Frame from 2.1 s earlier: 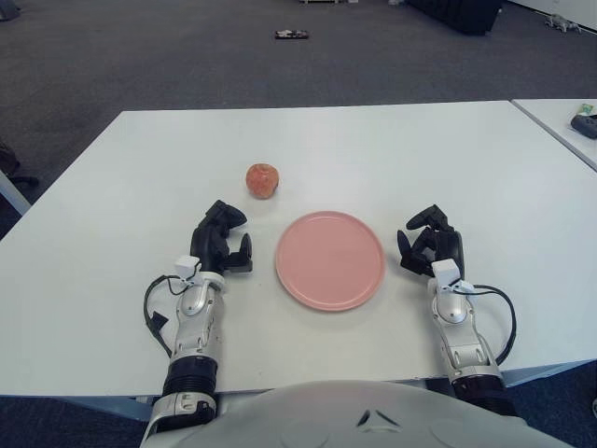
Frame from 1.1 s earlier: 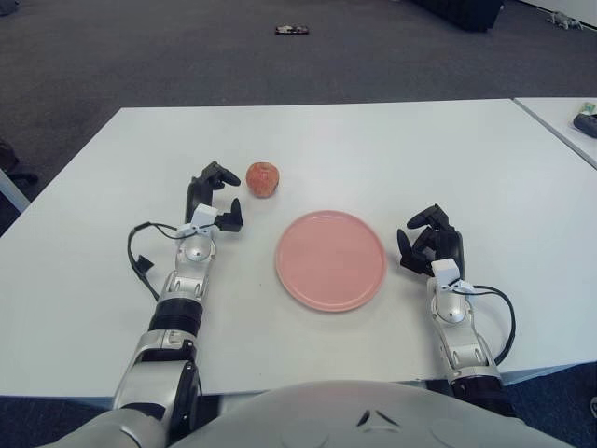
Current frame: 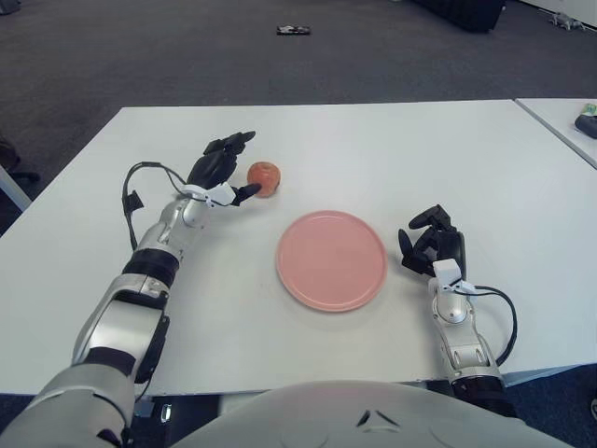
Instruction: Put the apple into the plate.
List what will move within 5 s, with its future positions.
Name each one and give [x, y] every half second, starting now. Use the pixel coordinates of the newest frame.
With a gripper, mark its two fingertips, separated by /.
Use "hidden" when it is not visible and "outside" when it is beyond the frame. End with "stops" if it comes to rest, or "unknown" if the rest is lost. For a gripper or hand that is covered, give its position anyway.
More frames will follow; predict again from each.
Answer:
left gripper: [260, 186]/[255, 133] [265, 185]/[262, 123] [271, 184]/[272, 126] [276, 192]/[278, 138] [278, 202]/[280, 153] [279, 202]/[280, 158] [280, 200]/[279, 161] [279, 199]/[279, 167] [272, 200]/[277, 176] [262, 202]/[275, 183] [257, 203]/[272, 186]

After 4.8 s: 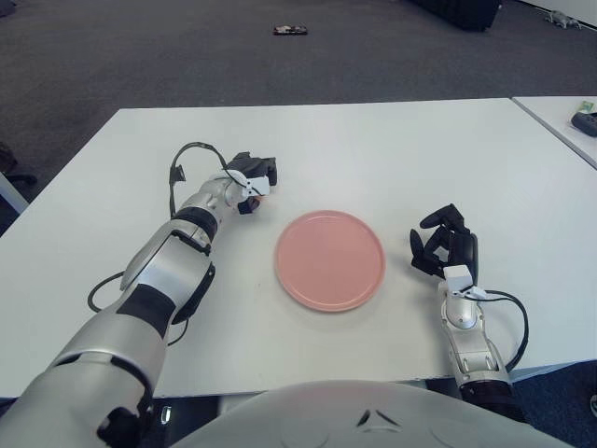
red apple: [254, 185] [251, 185] [249, 185] [248, 184] [247, 174] [259, 166] [271, 159] [295, 195] [310, 222] [318, 241] [322, 250]
left gripper: [258, 203]/[274, 185] [256, 202]/[270, 187] [256, 202]/[269, 186] [256, 201]/[268, 184] [257, 189]/[270, 173] [268, 183]/[281, 167] [278, 176]/[293, 161] [299, 214]/[318, 204] [309, 242]/[328, 238] [310, 262]/[330, 265] [312, 271]/[332, 278]

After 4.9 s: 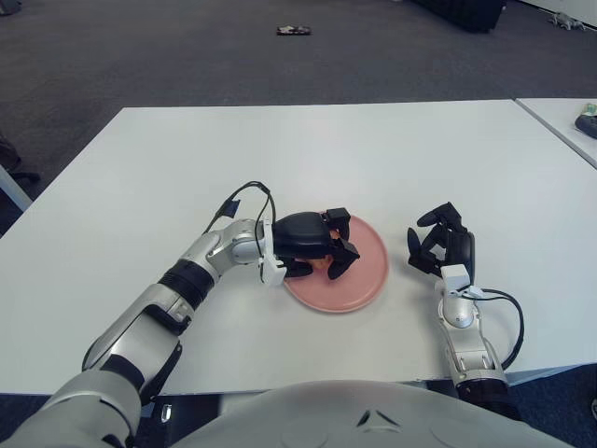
red apple: [322, 249] [324, 251] [326, 255] [328, 256] [338, 257] stops
left gripper: [312, 271]/[331, 278] [314, 273]/[334, 279] [320, 278]/[344, 281] [328, 285]/[354, 275] [346, 273]/[377, 248] [342, 250]/[372, 187] [320, 227]/[329, 155] [280, 200]/[280, 151] [257, 192]/[258, 177] [257, 195]/[258, 193] [259, 197]/[260, 195]

